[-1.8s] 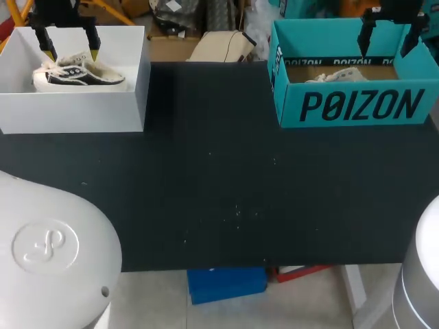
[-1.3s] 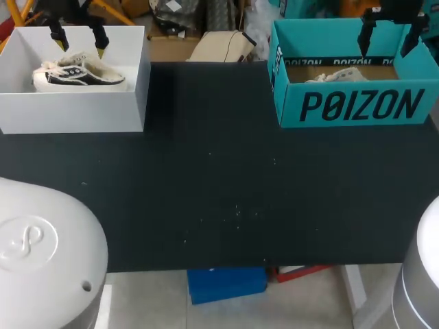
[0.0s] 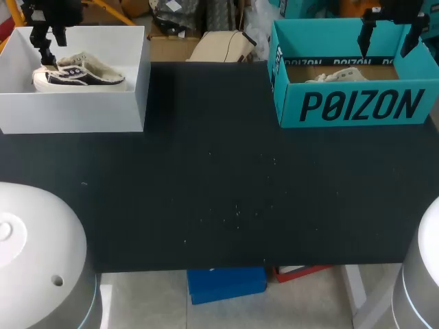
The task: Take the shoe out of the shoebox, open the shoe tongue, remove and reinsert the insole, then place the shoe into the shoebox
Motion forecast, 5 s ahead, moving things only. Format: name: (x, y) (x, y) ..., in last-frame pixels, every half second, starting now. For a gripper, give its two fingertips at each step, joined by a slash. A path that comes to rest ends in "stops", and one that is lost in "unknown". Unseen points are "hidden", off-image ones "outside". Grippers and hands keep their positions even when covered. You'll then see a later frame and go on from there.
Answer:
black and white canvas sneaker: (80, 76) (80, 76) (80, 76) (80, 76) (80, 69) (83, 52) (92, 33) (136, 43) (179, 78) (201, 121) (219, 161)
robot's left gripper: (63, 47)/(56, 70) (64, 62)/(61, 71) (73, 68)/(70, 77) (76, 83)/(74, 90) (80, 89)/(79, 90) (80, 71)/(80, 72) (90, 38)/(90, 39) (146, 37)/(146, 38) (182, 89)/(182, 90) (208, 139)/(209, 140) (223, 169)/(223, 170)

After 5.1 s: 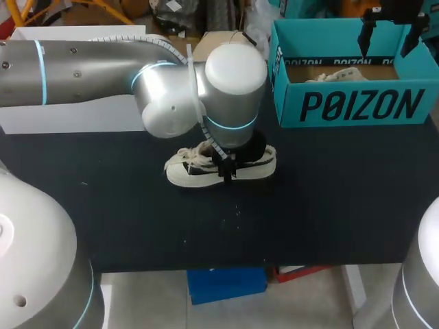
robot's left gripper: (224, 172)/(224, 174) (238, 159)/(239, 178) (232, 136)/(235, 169) (205, 132)/(208, 164) (199, 129)/(201, 162) (162, 115)/(159, 146) (169, 124)/(166, 155) (175, 130)/(172, 161) stops
robot's right gripper: (364, 56)/(399, 56) (364, 56)/(399, 56) (364, 56)/(399, 56) (364, 56)/(399, 56) (364, 56)/(399, 56) (364, 56)/(399, 56) (364, 56)/(399, 56) (361, 55)/(395, 54) (364, 62)/(391, 52) (362, 81)/(373, 61) (373, 86)/(366, 62)

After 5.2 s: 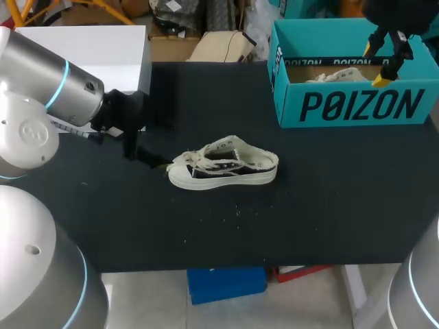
robot's right gripper: (374, 87)/(367, 62) (350, 104)/(345, 76) (319, 143)/(313, 111) (310, 146)/(306, 115) (287, 161)/(284, 130) (273, 169)/(269, 140) (263, 179)/(259, 152) (258, 182)/(255, 156) (256, 181)/(253, 155) (256, 183)/(252, 158) (256, 181)/(252, 159)

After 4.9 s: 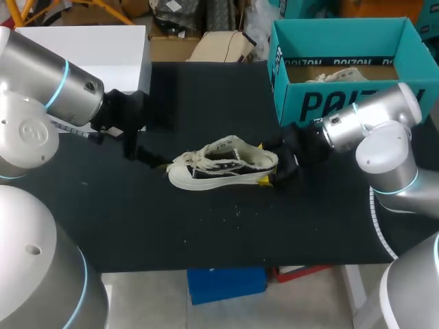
robot's left gripper: (175, 130)/(172, 161) (194, 130)/(206, 155) (203, 127)/(216, 151) (204, 126)/(228, 140) (201, 130)/(235, 133) (209, 135)/(244, 135) (216, 142)/(250, 147) (219, 147)/(251, 156) (215, 153)/(246, 164) (213, 151)/(243, 162) (222, 155)/(233, 159)

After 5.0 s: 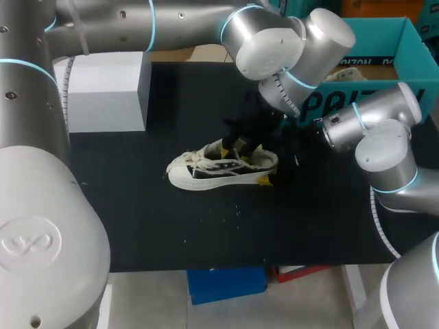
robot's left gripper: (222, 155)/(233, 159) (228, 155)/(229, 155) (225, 147)/(225, 147) (215, 146)/(215, 146) (201, 152)/(201, 152) (190, 161)/(191, 161) (172, 160)/(191, 163) (158, 164)/(189, 168) (164, 158)/(196, 162) (198, 131)/(222, 141) (224, 127)/(225, 127)

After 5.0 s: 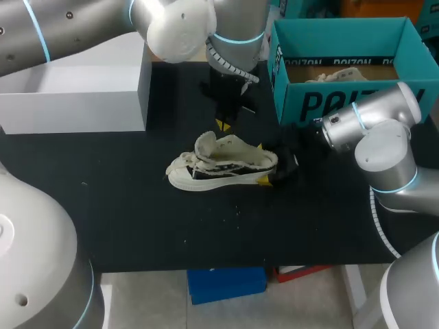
robot's left gripper: (224, 127)/(225, 127) (231, 126)/(231, 126) (237, 128)/(237, 128) (237, 136)/(237, 136) (237, 147)/(237, 147) (240, 164)/(240, 164) (239, 174)/(239, 174) (238, 177)/(238, 178) (234, 174)/(236, 180) (230, 171)/(232, 177) (222, 168)/(224, 175)

